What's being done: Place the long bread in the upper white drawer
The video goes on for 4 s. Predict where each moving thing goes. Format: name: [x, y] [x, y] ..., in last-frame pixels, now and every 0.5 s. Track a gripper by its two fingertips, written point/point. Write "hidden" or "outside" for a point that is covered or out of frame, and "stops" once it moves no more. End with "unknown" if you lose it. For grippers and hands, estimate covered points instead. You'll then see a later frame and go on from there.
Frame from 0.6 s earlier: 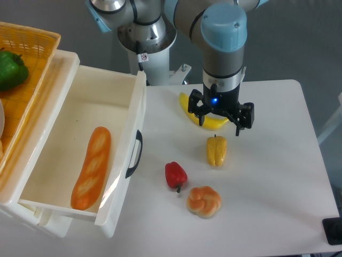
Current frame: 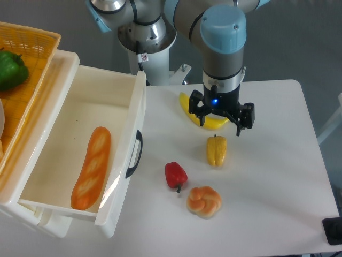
gripper: [238, 132]/[204, 123] [232, 137]/[199, 128] [232, 148]/[200, 140] [226, 155]/[194, 150] [216, 160]/[184, 156] [200, 166]/[168, 161] [193, 168]/[161, 162] [189, 168]/[157, 162] [195, 173]/[163, 166]

